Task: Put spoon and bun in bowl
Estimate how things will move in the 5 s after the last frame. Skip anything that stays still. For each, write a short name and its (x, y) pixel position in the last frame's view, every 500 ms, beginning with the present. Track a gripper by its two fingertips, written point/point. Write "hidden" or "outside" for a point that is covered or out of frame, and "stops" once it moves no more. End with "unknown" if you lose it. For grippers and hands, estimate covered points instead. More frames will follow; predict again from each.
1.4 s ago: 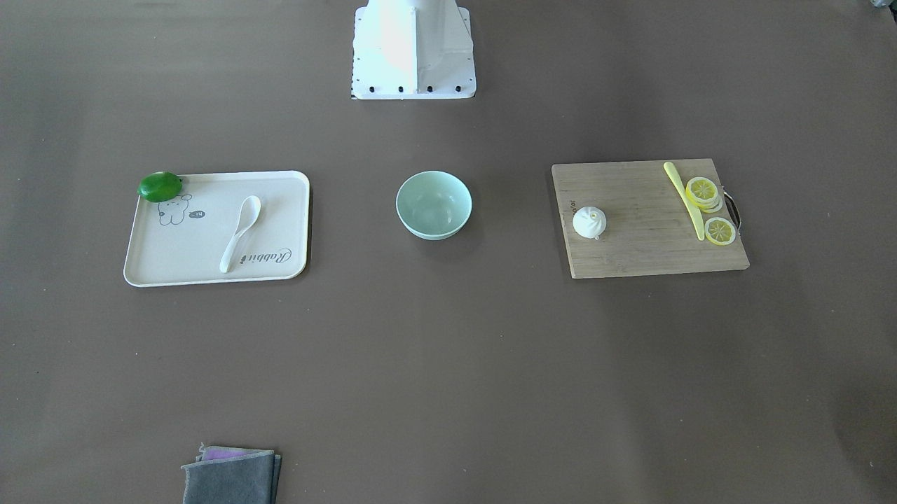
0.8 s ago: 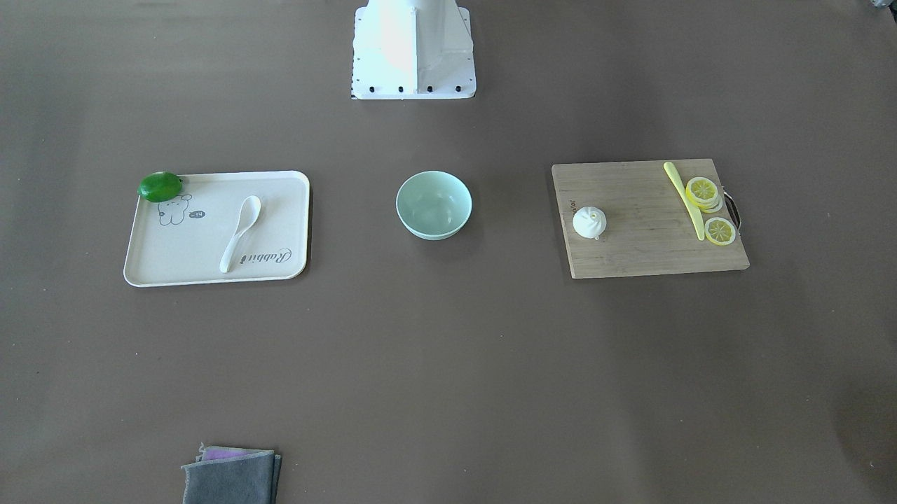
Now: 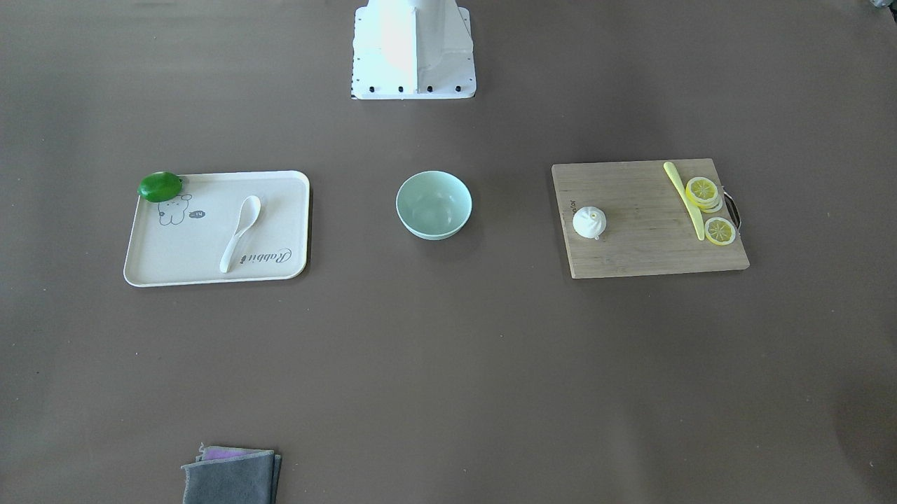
white ceramic spoon: (241, 231) (241, 231) (241, 231) (241, 231) (241, 231) (241, 231) (247, 230) (286, 226) (326, 221) (372, 216) (408, 206)
robot's right gripper: outside outside (3, 174)/outside (167, 214)/(111, 217) (256, 241)/(212, 239) (260, 247)/(229, 245) (253, 248)/(225, 246) (248, 249)/(240, 248) (299, 244)/(291, 243) (377, 228)/(369, 225) (416, 219)/(409, 216)

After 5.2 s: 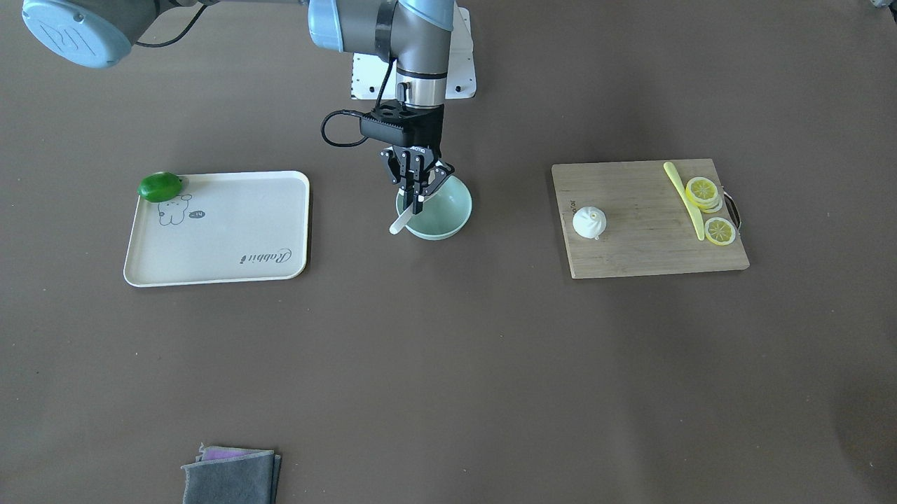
white steamed bun: (589, 221) (589, 221) (589, 221) (589, 221) (589, 221) (582, 224) (573, 228) (563, 232) (484, 220) (436, 211) (445, 210)
robot's left gripper: outside outside (858, 192)/(807, 170) (708, 217)/(664, 196) (644, 225)/(604, 208) (615, 224)/(583, 209) (603, 230)/(590, 225) (564, 229)/(557, 226) (472, 208)/(468, 206) (451, 199)/(427, 188) (476, 200)/(431, 178)
robot's right gripper: (419, 216)/(411, 213) (434, 206)/(397, 196) (376, 217)/(319, 208) (238, 238)/(172, 245) (134, 238)/(64, 256) (57, 245)/outside (27, 250)/outside outside outside outside outside

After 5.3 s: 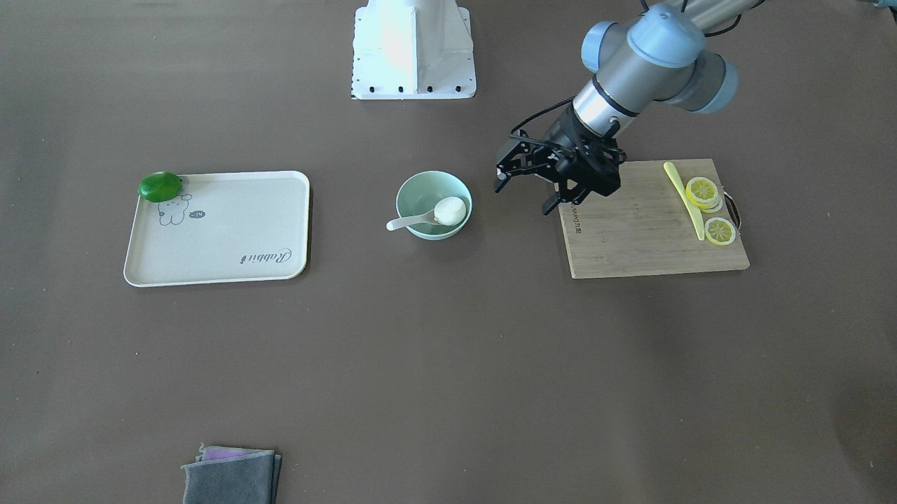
robot's left gripper: (541, 213)/(497, 192) (720, 240)/(667, 225) outside/(874, 195) outside outside outside stops

